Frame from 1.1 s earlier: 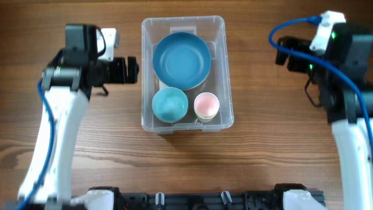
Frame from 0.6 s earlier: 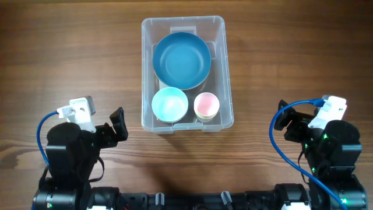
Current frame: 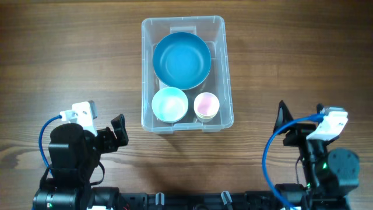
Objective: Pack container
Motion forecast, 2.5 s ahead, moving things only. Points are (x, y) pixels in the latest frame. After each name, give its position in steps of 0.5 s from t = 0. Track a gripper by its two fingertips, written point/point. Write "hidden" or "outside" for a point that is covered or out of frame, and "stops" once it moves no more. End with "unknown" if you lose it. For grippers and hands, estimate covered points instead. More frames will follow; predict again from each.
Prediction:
robot's left gripper: (90, 122)/(122, 117) (90, 122)/(122, 117) (90, 122)/(122, 117) (96, 124)/(126, 122) (99, 111)/(129, 112) (99, 111)/(130, 112)
robot's right gripper: (282, 102)/(316, 104) (268, 105)/(303, 100) (259, 110)/(290, 105) stops

